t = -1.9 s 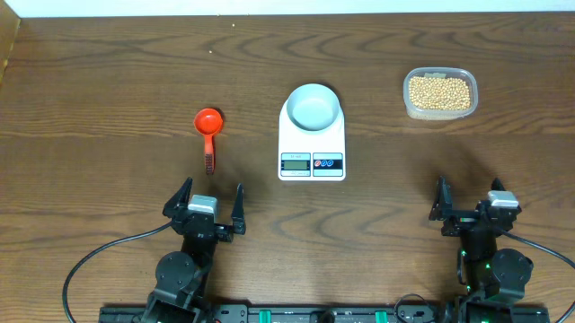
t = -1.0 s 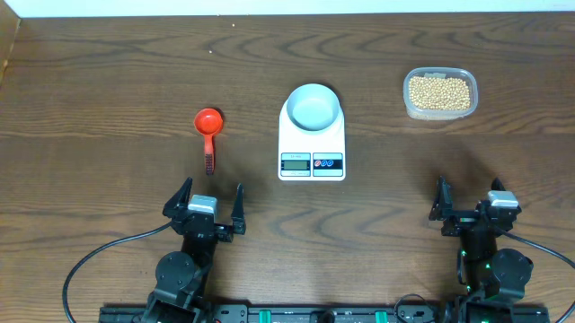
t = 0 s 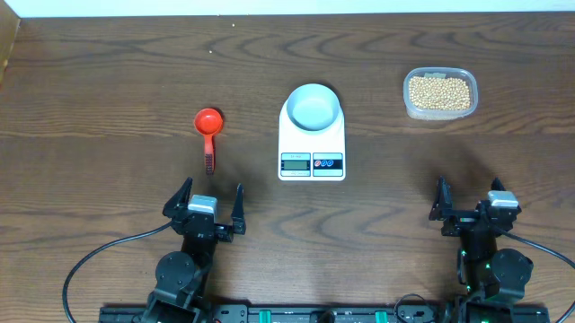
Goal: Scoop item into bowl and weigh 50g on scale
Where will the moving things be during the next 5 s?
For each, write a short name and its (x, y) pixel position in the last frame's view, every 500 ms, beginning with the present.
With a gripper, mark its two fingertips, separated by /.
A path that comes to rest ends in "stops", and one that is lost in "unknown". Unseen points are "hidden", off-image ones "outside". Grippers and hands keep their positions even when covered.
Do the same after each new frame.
robot's left gripper: (192, 179)/(239, 188) (192, 179)/(239, 188) (192, 179)/(239, 188) (192, 179)/(239, 188) (192, 179)/(239, 188) (197, 181)/(243, 191) (206, 167)/(251, 182) (214, 132)/(258, 147) (214, 125)/(252, 129) (198, 131)/(230, 128) (183, 130)/(209, 124)

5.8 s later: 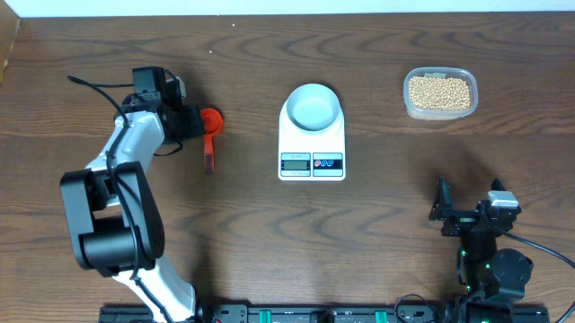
red measuring scoop: (208, 133) (208, 133) (207, 129) (203, 116) (213, 109) (247, 118) (256, 100) (254, 91) (264, 92) (280, 99) (292, 104)
robot's left gripper: (184, 127)/(202, 122) (188, 129)/(202, 125) (200, 126)/(202, 125) (190, 106)/(192, 106) (201, 104)/(202, 104) (240, 120)/(241, 119) (242, 98)/(243, 97) (240, 95)/(241, 93) (248, 98)/(248, 96) (273, 111)/(273, 110) (284, 116)/(284, 114)
robot's right gripper: (442, 179)/(492, 180) (442, 178)/(492, 180) (442, 178)/(492, 180) (442, 178)/(492, 180) (443, 177)/(494, 179) (435, 177)/(479, 176) (418, 172)/(452, 163) (411, 104)/(431, 96) (344, 87)/(361, 92) (311, 107)/(327, 108) (300, 119)/(309, 117)

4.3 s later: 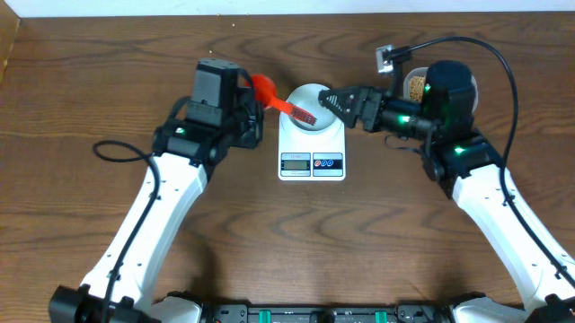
red measuring scoop: (274, 97) (288, 103) (293, 105) (296, 106) (302, 106) (336, 98) (402, 74) (443, 78) (455, 83) stops
robot's left gripper: (263, 107)/(263, 105) (280, 114)/(280, 112) (287, 118)/(287, 116) (287, 120)/(287, 118) (287, 141)/(289, 97) (281, 107)/(305, 78) (275, 97)/(310, 91) (283, 111)/(316, 105) (304, 129)/(321, 129) (321, 156)/(322, 156) (317, 158)/(318, 159)
robot's right gripper: (319, 98)/(335, 99) (301, 117)/(313, 114) (303, 117)/(308, 116) (307, 115)/(307, 115) (311, 113)/(311, 113) (339, 104)/(339, 104) (409, 77)/(409, 77) (460, 82)/(460, 82) (456, 86)/(456, 86) stops

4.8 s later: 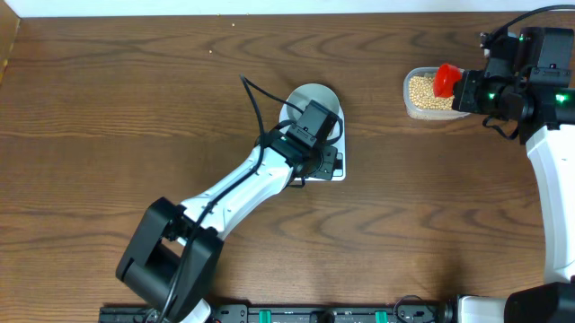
red measuring scoop: (454, 84) (453, 85) (452, 86) (450, 92) (449, 96) (449, 97) (449, 99) stops
robot's right gripper: (456, 87)/(456, 87) (454, 88)/(454, 88) (454, 89)/(454, 89) (452, 96)/(452, 96) (452, 99)/(452, 99) (452, 101)/(452, 101) stops

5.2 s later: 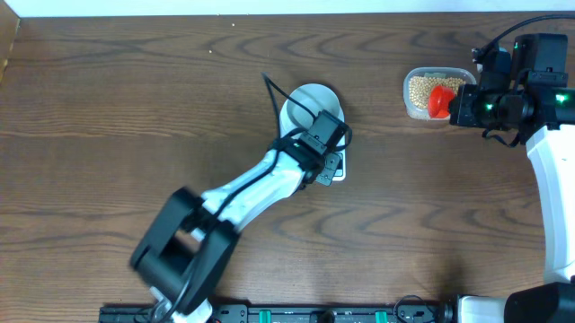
robot's left gripper: (319, 159)/(320, 159) (305, 160)/(307, 160) (287, 181)/(288, 181) (284, 193)/(285, 193) (287, 183)/(288, 184) (280, 187)/(282, 187) (278, 184)/(286, 187) (267, 181)/(297, 190) (268, 170)/(301, 179) (250, 164)/(289, 170) (245, 192)/(280, 203)

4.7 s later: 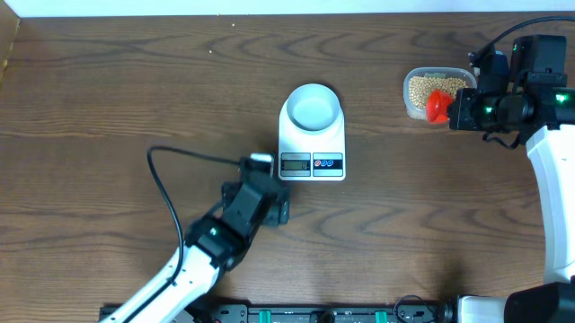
robot's left gripper: (246, 185)/(283, 191) (255, 182)/(289, 195) (264, 181)/(298, 197) stops

